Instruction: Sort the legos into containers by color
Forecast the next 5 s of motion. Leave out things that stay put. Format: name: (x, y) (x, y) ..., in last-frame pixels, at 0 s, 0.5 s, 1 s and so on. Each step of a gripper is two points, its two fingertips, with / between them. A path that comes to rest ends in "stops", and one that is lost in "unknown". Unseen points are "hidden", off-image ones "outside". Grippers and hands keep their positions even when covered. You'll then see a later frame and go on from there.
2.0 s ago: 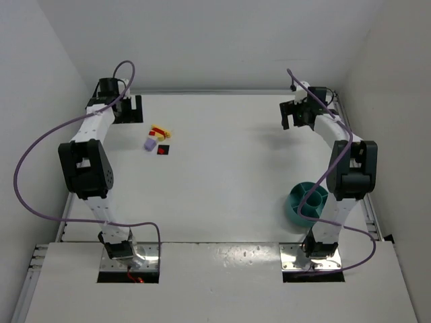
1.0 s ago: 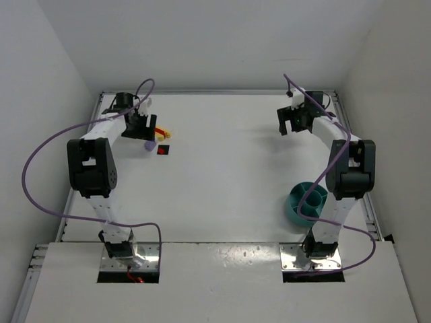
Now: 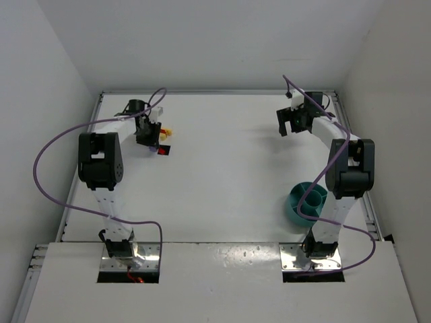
long yellow lego plate: (162, 130) (176, 135) (182, 142) (191, 141) (202, 136) (212, 141) (217, 143) (218, 143) (219, 143) (225, 142) (227, 142)
large red lego: (160, 131) (174, 137) (181, 145) (188, 143) (198, 137) (208, 141) (212, 144) (213, 144) (215, 144) (221, 143) (223, 144)
rounded yellow lego: (162, 136) (174, 142) (178, 149) (185, 146) (194, 140) (204, 144) (209, 146) (210, 146) (211, 146) (217, 145) (219, 146)
lavender lego block: (154, 146) (167, 149) (172, 158) (178, 154) (187, 147) (196, 150) (199, 152) (200, 152) (198, 153) (191, 154) (186, 155)
black square lego plate: (164, 150) (173, 155) hidden hidden (173, 155) (173, 155) (173, 155) (173, 155) (173, 155) hidden hidden
small red lego: (161, 151) (171, 157) hidden hidden (170, 157) (170, 157) (170, 157) (170, 157) (170, 158) (169, 158) hidden
small red lego: hidden (168, 139) hidden hidden hidden hidden hidden hidden (137, 140) hidden hidden
robot's left gripper: (152, 146)/(158, 147) (163, 152)/(169, 154) (172, 161)/(174, 161) (175, 153)/(179, 156) (182, 146)/(186, 152) (191, 149)/(195, 155) (196, 150)/(199, 157) (197, 151)/(200, 157) (196, 152)/(199, 158) (187, 155)/(191, 161) (178, 152)/(183, 157)
robot's right gripper: (281, 131)/(301, 124) (279, 136)/(298, 129) (275, 138)/(294, 131) (266, 138)/(284, 132) (236, 127)/(248, 127) (221, 129)/(228, 130) (215, 136)/(220, 138) (211, 136)/(214, 137) (211, 136)/(212, 137) (218, 137)/(220, 138) (224, 137)/(226, 137)

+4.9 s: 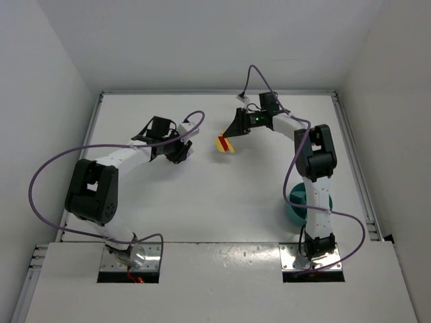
long yellow lego plate: (228, 142) (227, 145) (221, 143) (216, 143) (213, 145) (213, 145) (214, 147) (228, 139) (255, 153) (281, 167) (292, 172)
large red lego: (224, 143) (223, 146) (217, 145) (212, 146) (209, 147) (209, 147) (211, 150) (207, 161) (206, 156) (205, 151) (205, 151)
rounded yellow lego: (220, 145) (219, 148) (213, 147) (208, 149) (205, 151) (206, 151) (207, 153) (203, 163) (201, 159) (200, 154) (200, 154)
lavender lego block: (187, 153) (184, 161) stops
robot's left gripper: (181, 153)/(186, 158) (170, 149)/(185, 159) (193, 136)/(200, 143) (201, 140)/(204, 144) (202, 141)/(204, 144) (204, 141)/(206, 143) (204, 142)/(206, 144) (202, 153)/(204, 156) (198, 154)/(200, 157) (199, 144)/(201, 147) (199, 144)/(201, 147)
robot's right gripper: (224, 135)/(225, 135) (223, 139)/(225, 138) (217, 136)/(216, 135) (211, 137)/(210, 136) (207, 139)/(206, 138) (207, 139)/(206, 138) (208, 139)/(207, 138) (220, 137)/(220, 136) (252, 142)/(254, 138) (275, 160)/(279, 156) (287, 164)/(293, 161)

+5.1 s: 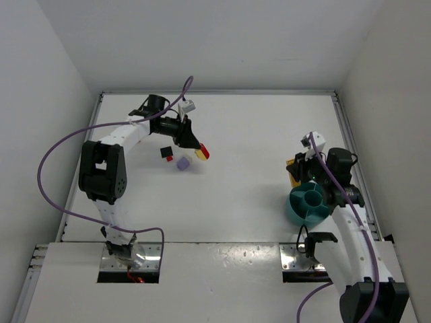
long yellow lego plate: (294, 173) (297, 179) (299, 186) (304, 189) stops
large red lego: (205, 151) (205, 150) (206, 149) (207, 147) (212, 143) (219, 139) (223, 139) stops
rounded yellow lego: (200, 154) (200, 153) (201, 152) (203, 150) (208, 146) (214, 142) (219, 142) stops
robot's left gripper: (199, 144)/(201, 147) (199, 143)/(201, 146) (200, 141)/(202, 144) (201, 142)/(203, 145) (208, 136)/(209, 139) (214, 132)/(215, 135) (219, 132)/(220, 135) (220, 133)/(221, 135) (220, 133)/(220, 136) (218, 139)/(219, 143) (219, 136)/(220, 141)
robot's right gripper: (288, 165)/(294, 163) (292, 170)/(298, 168) (294, 176)/(300, 173) (293, 176)/(302, 172) (276, 142)/(281, 138) (239, 131)/(240, 124) (230, 136)/(230, 130) (223, 139)/(223, 135) stops

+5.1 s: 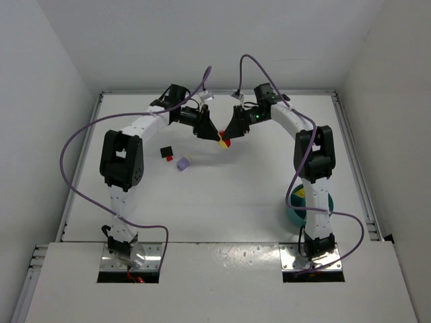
large red lego: (226, 139) (226, 139) (251, 126) (275, 128) (298, 130) (316, 142) (322, 142) (324, 141) (324, 142) (320, 147) (309, 152)
rounded yellow lego: (222, 141) (222, 141) (217, 153) (240, 155) (259, 157) (287, 175) (300, 179) (301, 180) (299, 192) (297, 196) (296, 196)
robot's left gripper: (219, 135)/(221, 139) (220, 135)/(221, 138) (215, 147)/(216, 150) (235, 145)/(236, 150) (256, 149)/(256, 156) (286, 168)/(286, 175) (301, 172)/(301, 179) (301, 173)/(301, 179) (301, 185)/(300, 193) (297, 162)/(297, 176) (282, 132)/(283, 145)
robot's right gripper: (223, 138)/(223, 136) (223, 138)/(223, 136) (247, 126)/(248, 124) (270, 126)/(273, 125) (296, 129)/(300, 128) (314, 141)/(319, 141) (321, 137)/(326, 139) (323, 138)/(328, 139) (322, 138)/(328, 140) (316, 144)/(321, 144) (304, 154)/(308, 150)

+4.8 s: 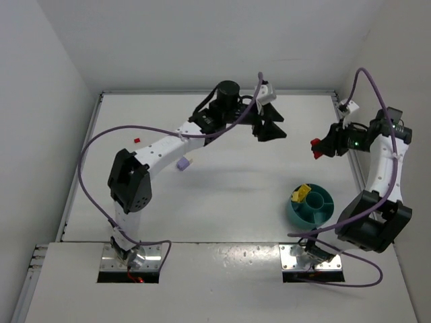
large red lego: (316, 148) (301, 158) (293, 162) (289, 163) (289, 163) (282, 159) (283, 182) (293, 204) (299, 209) stops
robot's left gripper: (285, 122)/(287, 136) (286, 145)/(285, 158) (289, 155)/(287, 168) (289, 154)/(287, 167) (288, 157)/(287, 164) (284, 156)/(284, 162) (278, 168)/(279, 175) (287, 192)/(288, 199) (297, 206)/(300, 213) (297, 200)/(301, 208) (296, 202)/(300, 209)
robot's right gripper: (313, 148)/(317, 145) (297, 159)/(299, 153) (290, 165)/(291, 158) (287, 167)/(288, 159) (287, 166)/(288, 159) (288, 170)/(298, 154) (298, 146)/(313, 144) (318, 148)/(326, 148) (324, 148)/(332, 151) (329, 143)/(337, 148) (330, 143)/(337, 148)

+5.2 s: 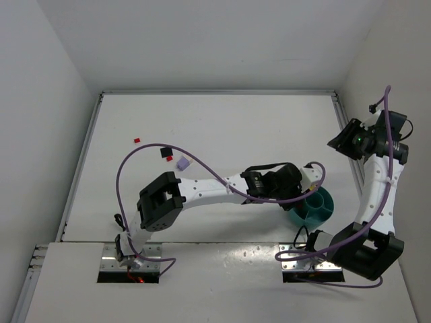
small red lego: (137, 140) (137, 140) (137, 140) hidden (137, 140) hidden hidden hidden hidden hidden (232, 164)
robot's left gripper: (293, 196)/(298, 204) (289, 189)/(298, 204) (279, 158)/(290, 171) (183, 118)/(202, 125) (133, 120)/(143, 123) (130, 126)/(138, 132) (135, 137)/(142, 143) (136, 140)/(139, 143) (157, 159)/(159, 161) (185, 151)/(186, 153) (250, 177)/(251, 180)
robot's right gripper: (330, 143)/(337, 148) (327, 145)/(335, 150) (326, 143)/(336, 149) (313, 132)/(331, 139) (298, 128)/(312, 129) (292, 130)/(307, 129) (294, 130)/(309, 129) (294, 130)/(309, 129) (294, 137)/(310, 135) (298, 137)/(313, 135) (312, 129)/(328, 133)

